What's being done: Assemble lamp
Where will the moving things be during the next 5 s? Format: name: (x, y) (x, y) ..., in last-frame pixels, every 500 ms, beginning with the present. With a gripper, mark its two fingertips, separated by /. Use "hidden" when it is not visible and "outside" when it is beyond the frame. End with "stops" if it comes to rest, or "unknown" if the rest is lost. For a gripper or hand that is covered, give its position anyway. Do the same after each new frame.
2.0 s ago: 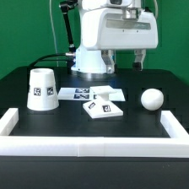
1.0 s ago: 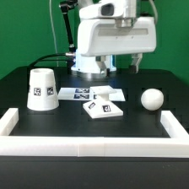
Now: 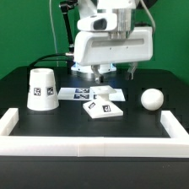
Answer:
white square lamp base: (103, 104) (103, 104) (103, 104) (103, 104) (103, 104) (102, 104) (102, 104) (115, 110) (128, 117) (141, 122) (147, 125)
gripper: (101, 83)/(125, 80) (97, 86)/(121, 83) (90, 88)/(114, 85) (90, 91)/(114, 87) (90, 96)/(114, 92) (93, 96)/(111, 93) (93, 96)/(111, 93) (104, 100)/(124, 98) (118, 107)/(140, 105) (134, 113)/(157, 111) (141, 118)/(166, 116)

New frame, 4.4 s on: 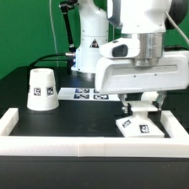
white square lamp base: (140, 122) (146, 125) (151, 128) (153, 129) stops
gripper: (129, 111)/(152, 109) (140, 117)/(165, 115) (143, 121)/(169, 119) (139, 121)/(172, 119) (132, 96)/(162, 94) (131, 91)/(159, 90) (134, 90)/(162, 91) (134, 91)/(161, 92) (135, 88)/(162, 91) (135, 87)/(162, 90) (137, 90)/(165, 91)

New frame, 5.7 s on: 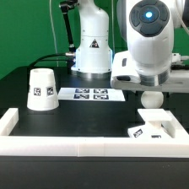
white lamp bulb: (152, 99) (152, 99) (151, 99) (149, 95) (145, 77) (143, 72) (141, 75) (142, 75) (144, 75) (146, 75) (146, 73)
gripper: (139, 95)/(166, 96) (139, 98)/(165, 99) (138, 99)/(164, 101) (140, 99)/(161, 101) (133, 83)/(155, 83) (132, 74)/(156, 74) (128, 75)/(153, 73) (129, 76)/(154, 74) (137, 72)/(163, 70) (136, 72)/(161, 72) (132, 64)/(157, 66)

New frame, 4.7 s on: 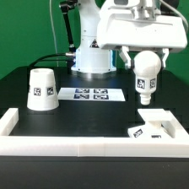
white lamp bulb: (147, 75) (146, 72) (149, 74) (154, 78) (158, 81) (159, 85) (158, 89) (158, 91) stops
gripper: (133, 67)/(158, 68) (132, 64)/(157, 66) (138, 62)/(165, 64) (140, 67)/(167, 69) (143, 74)/(170, 76) (145, 77)/(171, 78) (145, 82)/(170, 83) (145, 84)/(171, 86) (143, 83)/(173, 86) (144, 71)/(176, 74) (146, 71)/(177, 73)

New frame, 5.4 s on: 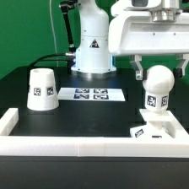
white square lamp base: (154, 129) (154, 129) (154, 129) (153, 129) (151, 129) stops
white lamp bulb: (158, 91) (159, 90) (158, 90) (156, 90) (156, 90) (157, 90) (158, 91) (156, 91) (154, 90) (153, 91) (153, 92)
gripper: (146, 78)/(176, 77) (145, 83)/(175, 79) (146, 86)/(176, 81) (146, 86)/(171, 82) (144, 84)/(173, 84) (144, 83)/(174, 86) (143, 81)/(176, 87) (139, 83)/(176, 83) (138, 86)/(171, 82) (142, 90)/(165, 83) (147, 91)/(158, 82)

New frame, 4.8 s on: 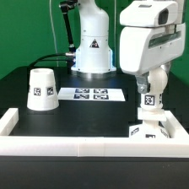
white square lamp base: (150, 128) (150, 128) (149, 129) (150, 129) (151, 129) (152, 129) (154, 129) stops
white lamp bulb: (153, 92) (153, 92) (152, 92) (152, 93) (153, 93) (154, 93) (155, 93) (156, 93) (157, 93) stops
gripper: (146, 91)/(162, 82) (146, 92)/(154, 82) (146, 91)/(153, 83) (140, 90)/(160, 85) (138, 89)/(165, 86) (138, 87)/(168, 88) (142, 85)/(169, 91) (149, 84)/(169, 93) (153, 83)/(168, 93) (148, 83)/(175, 92) (144, 83)/(178, 88)

